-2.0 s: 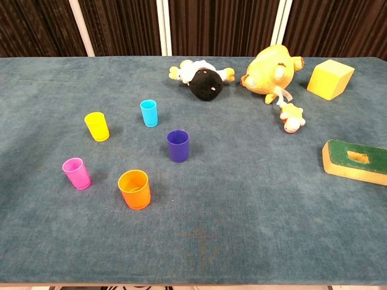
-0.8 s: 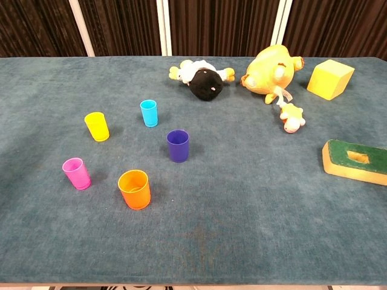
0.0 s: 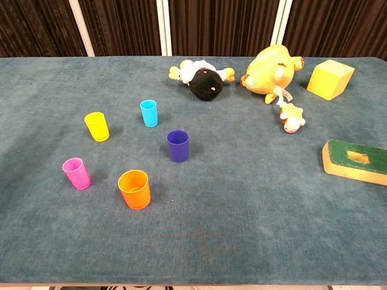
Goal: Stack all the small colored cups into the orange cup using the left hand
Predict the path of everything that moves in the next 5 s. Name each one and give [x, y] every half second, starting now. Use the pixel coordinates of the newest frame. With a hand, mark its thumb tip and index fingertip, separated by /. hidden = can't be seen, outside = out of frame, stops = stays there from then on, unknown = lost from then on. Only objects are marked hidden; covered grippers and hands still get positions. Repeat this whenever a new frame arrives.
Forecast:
dark purple cup: [178, 146] [178, 146] [178, 146] [178, 146] [178, 146] [178, 146] [178, 146] [178, 146] [178, 146] [178, 146] [184, 134]
robot hand with orange fingertips: outside outside [0, 95]/[41, 37] [55, 111]/[95, 60] [119, 112]/[147, 69] [159, 124]/[180, 92] [164, 144]/[186, 115] [163, 155]/[185, 125] [169, 157]/[187, 132] [174, 152]/[184, 137] [180, 138]/[190, 122]

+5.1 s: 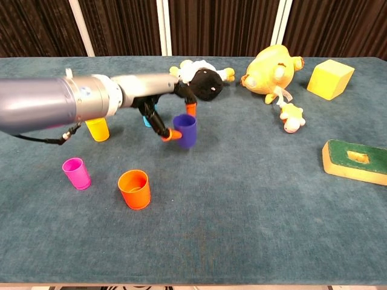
dark purple cup: [185, 131] [161, 96] [128, 106] [124, 145] [127, 164] [131, 169] [135, 184] [135, 188] stops
robot hand with orange fingertips: [181, 135]/[191, 119] [155, 101]/[170, 84] [117, 110]/[141, 94] [112, 150]/[139, 134] [115, 169]/[141, 154] [120, 176]/[145, 160] [117, 179]/[156, 153] [110, 123]/[143, 90] [104, 97]/[123, 67] [104, 108]/[119, 83] [84, 117]/[102, 93]

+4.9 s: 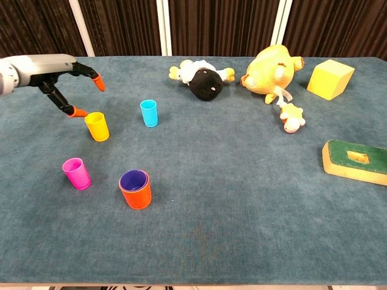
yellow cup: [97, 126] [97, 126] [97, 126] [97, 126] [99, 124] [104, 112] [121, 89] [135, 106] [142, 137] [135, 161] [129, 167]
robot hand with orange fingertips: [87, 114]/[103, 91] [74, 128]/[95, 103] [85, 135]/[104, 113] [91, 134]/[106, 117] [95, 129]/[106, 117] [101, 117]/[112, 106] [116, 94]/[130, 82] [128, 110]/[147, 99] [133, 142]/[156, 130] [126, 167]/[150, 155] [119, 173]/[143, 163]

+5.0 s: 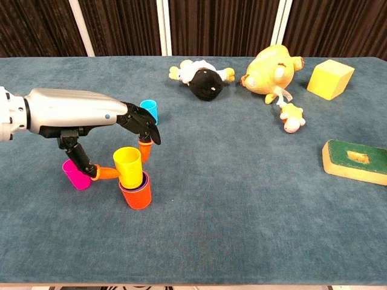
yellow cup: [129, 167] [135, 187] stops
light blue cup: [149, 113] [149, 113] [149, 113] [149, 113] [149, 113] [149, 113] [149, 113] [153, 109] [169, 88] [160, 89] [142, 133]
robot hand with orange fingertips: [119, 173]/[143, 163] [114, 178]/[169, 135] [100, 128]/[137, 82] [108, 107]/[123, 74] [133, 114]/[146, 89] [144, 118]/[153, 98] [147, 115]/[154, 103] [152, 111]/[158, 100] [165, 90]/[175, 77] [153, 90]/[170, 79] [133, 135]/[155, 125]

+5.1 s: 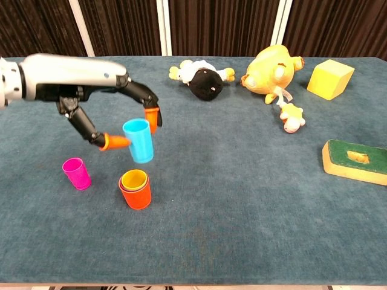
light blue cup: [139, 141] [131, 162] [133, 175] [134, 184] stops
pink cup: [77, 173] [77, 173] [77, 173] [77, 173] [77, 173] [77, 173] [77, 173] [77, 173] [78, 173] [81, 169] [93, 149]
robot hand with orange fingertips: [130, 142]/[152, 132] [121, 164]/[144, 155] [122, 170]/[149, 159] [114, 155]/[148, 135] [84, 139]/[123, 108] [44, 158]/[85, 122] [50, 177]/[86, 147] [63, 181]/[89, 162] [69, 175]/[88, 164] [73, 171]/[90, 163] [84, 151]/[102, 143]

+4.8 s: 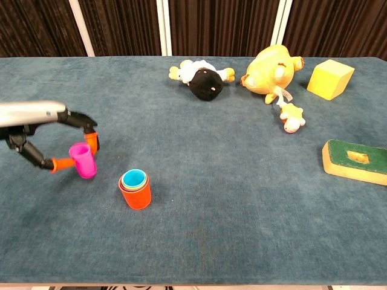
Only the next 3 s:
pink cup: [83, 160] [111, 127] [127, 148] [131, 162] [133, 178] [134, 184] [134, 184]
robot hand with orange fingertips: [75, 161]/[93, 154] [102, 129]/[122, 120] [118, 150]/[137, 141] [122, 164]/[141, 155] [113, 169]/[151, 136] [60, 135]/[97, 80] [11, 100]/[40, 31]

